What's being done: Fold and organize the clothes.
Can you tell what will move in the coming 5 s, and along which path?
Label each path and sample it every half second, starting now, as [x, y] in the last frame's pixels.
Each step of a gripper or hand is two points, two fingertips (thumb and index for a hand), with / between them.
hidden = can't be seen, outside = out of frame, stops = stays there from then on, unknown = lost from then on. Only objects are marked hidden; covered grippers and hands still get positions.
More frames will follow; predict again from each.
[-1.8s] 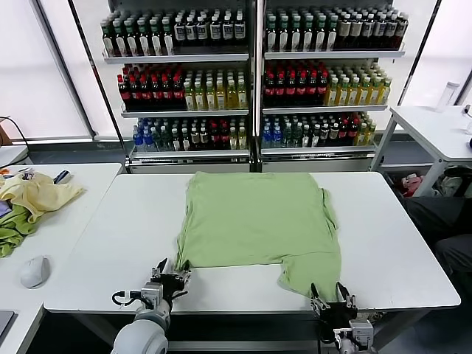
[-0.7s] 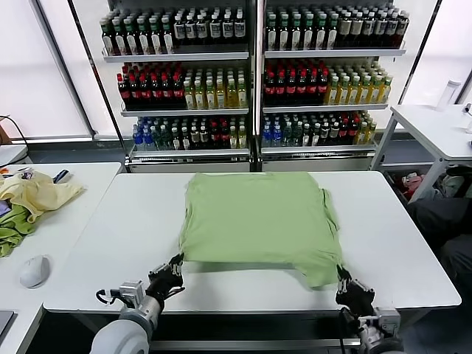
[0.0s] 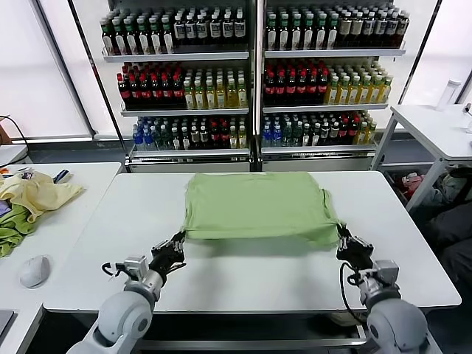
light green shirt: [260, 206] [259, 206] [258, 206] [257, 206] [260, 210] [263, 215] [264, 224] [263, 240] [263, 249] stops
robot's left gripper: [185, 229]/[187, 230] [186, 222]/[188, 223] [174, 222]/[188, 224] [169, 226]/[190, 229] [182, 236]/[187, 237] [187, 243]/[189, 244] [179, 269]/[181, 269] [166, 278]/[177, 281] [156, 244]/[183, 249] [168, 213]/[194, 216] [177, 207]/[201, 209]
robot's right gripper: [336, 219]/[333, 219] [325, 207]/[322, 208] [329, 209]/[313, 212] [331, 220]/[311, 223] [327, 230]/[322, 231] [331, 243]/[329, 243] [340, 271]/[338, 271] [357, 260]/[343, 263] [348, 218]/[320, 223] [325, 189]/[301, 192] [318, 188]/[295, 191]

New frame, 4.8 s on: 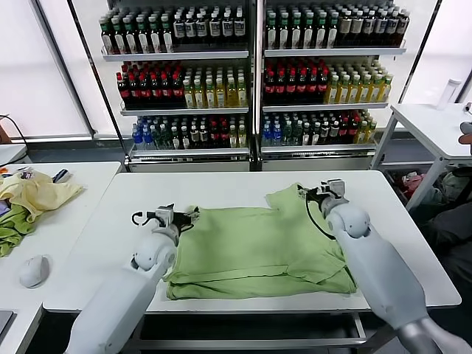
light green shirt: [263, 249] [263, 249] [261, 249] [261, 246] [262, 246] [263, 257] [263, 260] [263, 261] [261, 261] [244, 258] [218, 254]
human hand: [464, 136]/[459, 141] [466, 147]/[459, 153] [468, 150]/[462, 156] outside outside outside outside outside outside outside outside
robot's left gripper: [175, 205]/[199, 207] [183, 211]/[202, 212] [192, 216]/[198, 217] [191, 213]/[193, 213] [189, 211]/[191, 211] [194, 234]/[196, 234] [189, 242]/[199, 244] [170, 253]/[198, 254] [170, 264]/[194, 263] [172, 261]/[178, 261] [116, 244]/[119, 244]
robot's right gripper: [321, 185]/[297, 187] [311, 195]/[291, 196] [302, 200]/[295, 201] [302, 192]/[300, 192] [314, 195]/[313, 195] [329, 223]/[327, 223] [334, 235]/[321, 237] [338, 237]/[311, 242] [337, 237]/[309, 242] [337, 233]/[309, 238] [337, 231]/[309, 236]

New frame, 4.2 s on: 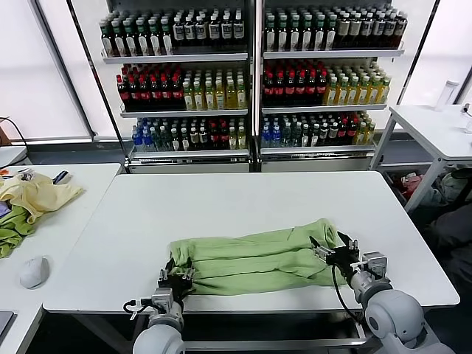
light green shirt: [260, 260] [234, 256] [207, 252] [189, 249] [202, 250] [213, 251] [213, 251] [213, 251] [214, 251] [215, 251] [184, 248]
human hand: outside outside outside outside outside outside outside outside outside [470, 156]/[466, 161] [456, 120]/[448, 140]
robot's left gripper: [174, 265]/[191, 264] [156, 259]/[158, 259] [102, 228]/[105, 227] [152, 220]/[155, 220] [208, 225]/[210, 224] [225, 223]/[240, 220] [185, 225]/[211, 221] [158, 241]/[186, 240] [170, 252]/[188, 251] [183, 251]/[185, 250] [165, 239]/[167, 237]

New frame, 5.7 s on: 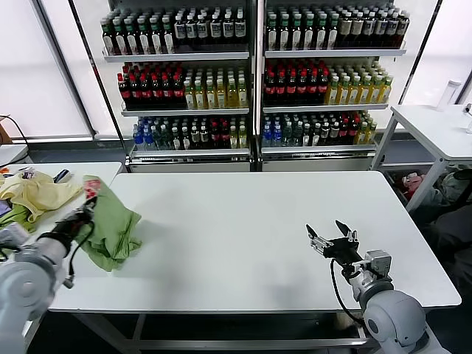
light green shirt: [107, 225] [162, 223] [186, 227] [210, 230] [234, 233] [246, 229] [258, 224] [271, 220] stops
robot's left gripper: [98, 199]/[100, 198] [185, 212]/[187, 212] [247, 211]/[252, 211] [222, 202]/[244, 203] [156, 209]/[184, 205] [142, 214]/[171, 210] [139, 217]/[169, 212] [146, 218]/[176, 216] [156, 221]/[187, 220] [155, 222]/[188, 222] [156, 227]/[190, 228]
robot's right gripper: [335, 225]/[306, 229] [337, 222]/[308, 227] [340, 219]/[311, 223] [324, 216]/[297, 219] [288, 222]/[263, 223] [278, 228]/[262, 229] [283, 219]/[280, 219] [310, 202]/[301, 204] [333, 204]/[309, 210] [359, 210]/[327, 214] [377, 209]/[342, 212]

